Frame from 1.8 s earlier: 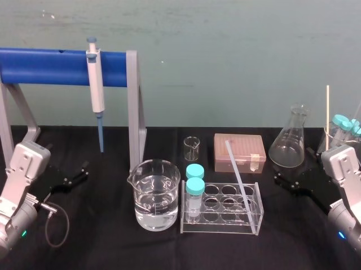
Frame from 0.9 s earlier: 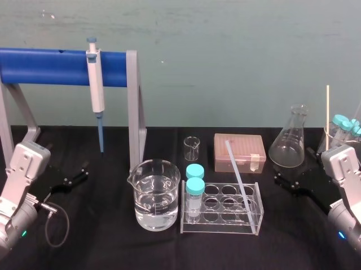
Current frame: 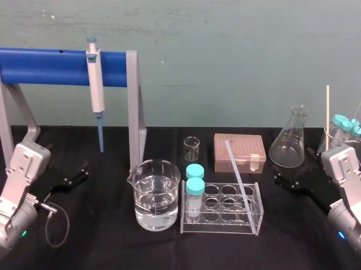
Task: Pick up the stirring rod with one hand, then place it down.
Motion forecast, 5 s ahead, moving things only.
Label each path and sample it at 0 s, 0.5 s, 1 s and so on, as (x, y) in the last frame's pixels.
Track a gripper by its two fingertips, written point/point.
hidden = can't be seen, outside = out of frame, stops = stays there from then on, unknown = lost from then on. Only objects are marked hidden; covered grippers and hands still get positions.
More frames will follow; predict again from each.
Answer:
white stirring rod: (241, 187) (241, 187) (241, 187) (241, 187) (241, 187) (241, 187) (241, 184) (242, 178) (242, 171) (246, 162) (254, 143)
robot's right gripper: (274, 168)/(305, 153) (276, 163)/(306, 148) (262, 160)/(285, 147) (230, 173)/(250, 157) (217, 175)/(239, 160) (216, 175)/(238, 160) (221, 171)/(234, 163) (228, 168)/(231, 167) (228, 162)/(230, 161) (241, 148)/(243, 147) (251, 122)/(253, 120)

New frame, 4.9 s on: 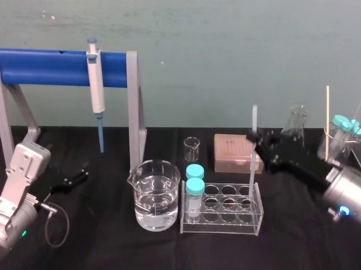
white stirring rod: (253, 152) (258, 108) (260, 93) (258, 96) (258, 96) (259, 96) (261, 95) (261, 96) (260, 109) (259, 130) (257, 148)
robot's right gripper: (248, 134)/(250, 132) (260, 74)/(262, 72) (256, 76)/(258, 74) (255, 79)/(257, 77) (254, 79)/(257, 77) (255, 79)/(258, 77) (258, 78)/(260, 76) (258, 78)/(261, 76) (257, 82)/(259, 80) (255, 98)/(257, 96) (254, 133)/(256, 131)

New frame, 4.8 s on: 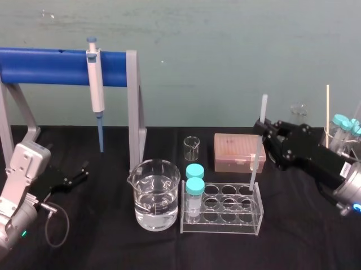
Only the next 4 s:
white stirring rod: (258, 142) (254, 156) (250, 169) (246, 181) (244, 186) (240, 187) stops
robot's right gripper: (255, 126)/(257, 124) (251, 143)/(253, 141) (247, 150)/(248, 148) (240, 168)/(242, 166) (239, 170)/(241, 168) (234, 172)/(242, 164) (230, 175)/(248, 158) (274, 152)/(303, 146) (281, 161)/(311, 157)

